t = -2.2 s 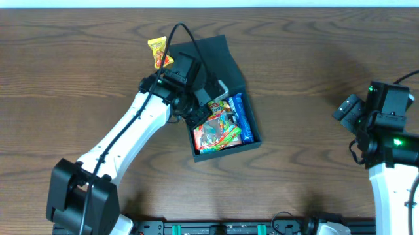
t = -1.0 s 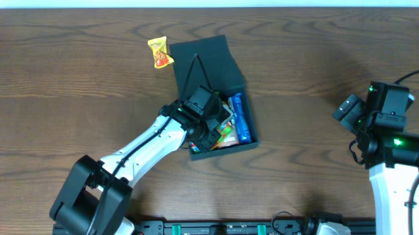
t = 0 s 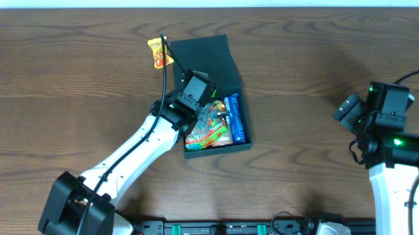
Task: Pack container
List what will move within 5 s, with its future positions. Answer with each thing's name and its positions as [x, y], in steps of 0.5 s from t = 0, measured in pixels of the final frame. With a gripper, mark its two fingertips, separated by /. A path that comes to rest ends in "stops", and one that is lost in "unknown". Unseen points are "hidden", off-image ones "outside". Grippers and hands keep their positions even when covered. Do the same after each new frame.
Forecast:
green Haribo candy bag: [202, 120] [206, 120] [209, 121] stops
robot's left gripper: [189, 104]/[190, 104] [186, 101]/[187, 101] [204, 99]/[205, 100] [196, 85]/[197, 85] [155, 60]/[156, 60] [155, 32]/[163, 30] [141, 49]/[167, 41] [148, 56]/[173, 49] [145, 53]/[170, 44] [146, 58]/[171, 49] [146, 58]/[171, 50]

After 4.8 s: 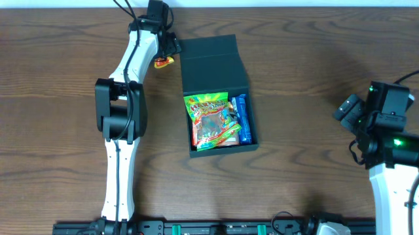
small yellow snack packet: [160, 53] [160, 53] [160, 55] [158, 57] [189, 73] [230, 102] [248, 129] [248, 127] [248, 125] stops
robot's left gripper: [146, 57]/[171, 49] [150, 57]/[167, 51] [154, 57]/[162, 55] [151, 60]/[158, 59] [183, 67]/[188, 67] [225, 97]/[232, 100] [239, 126]/[246, 127] [229, 117]/[234, 118] [135, 97]/[170, 94] [103, 120]/[147, 124] [84, 119]/[121, 111]
robot's right gripper: [349, 106]/[381, 130] [349, 106]/[381, 130] [349, 106]/[381, 130] [349, 106]/[381, 130] [349, 106]/[381, 130] [349, 106]/[381, 130] [349, 106]/[381, 130] [349, 106]/[381, 130] [353, 103]/[385, 127] [341, 96]/[373, 117] [282, 118]/[319, 119]

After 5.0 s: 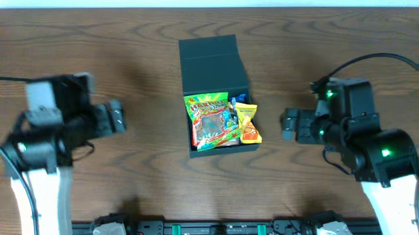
robot's left gripper: [84, 119]/[121, 111] [68, 131]/[98, 114] stops
robot's right gripper: [282, 118]/[319, 119] [260, 123]/[277, 123] [248, 118]/[254, 118] [248, 128]/[248, 128] [247, 134]/[247, 134] [249, 112]/[249, 112] [246, 117]/[246, 117] [247, 108]/[247, 108] [259, 96]/[270, 95] [249, 94]/[259, 93] [252, 97]/[252, 97]

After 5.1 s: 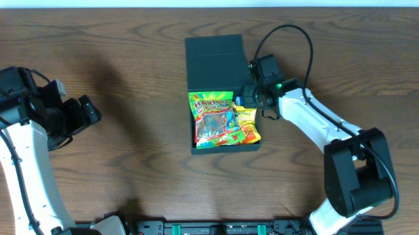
dark green box with hinged lid: [221, 95] [236, 95] [238, 97] stops
green Haribo candy bag: [215, 120] [225, 116] stops
small yellow snack packet: [247, 125] [255, 131] [255, 132] stops
blue snack bar: [245, 119] [254, 125] [255, 127] hidden hidden hidden hidden [255, 127] stops
robot's right gripper: [255, 98]/[255, 98] [269, 108]/[272, 108] [248, 80]/[248, 80] [216, 92]/[216, 92] [211, 89]/[211, 89] [212, 91]/[212, 91] [212, 94]/[212, 94] [239, 85]/[239, 85] [265, 114]/[265, 114] [261, 122]/[261, 122] [277, 111]/[278, 111]

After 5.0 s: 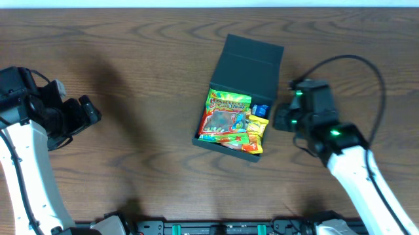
dark green box with hinged lid: [239, 98] [239, 98] [239, 98] [239, 98] [235, 96] [230, 104] [225, 116] stops
robot's right gripper: [277, 111]/[278, 111] [297, 100]/[305, 109] [286, 108]/[286, 108] [280, 96]/[280, 96] [261, 85]/[261, 85] [259, 61]/[259, 61] [252, 58]/[252, 58] [253, 28]/[253, 28] outside outside [206, 35]/[206, 35]

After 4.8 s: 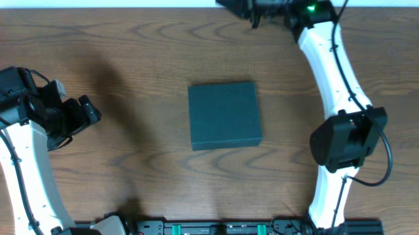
dark green box with hinged lid: [225, 116] [225, 116] [225, 116] [225, 116] [225, 114] [226, 103] [226, 89] stops
robot's right gripper: [216, 3]/[216, 3] [211, 70]/[211, 70] [244, 99]/[244, 99] [236, 159]/[236, 159] [212, 155]/[212, 155] [221, 128]/[221, 128] [209, 115]/[209, 115] [217, 80]/[217, 80] [330, 66]/[330, 66] [304, 113]/[341, 112] [325, 112]/[366, 114]

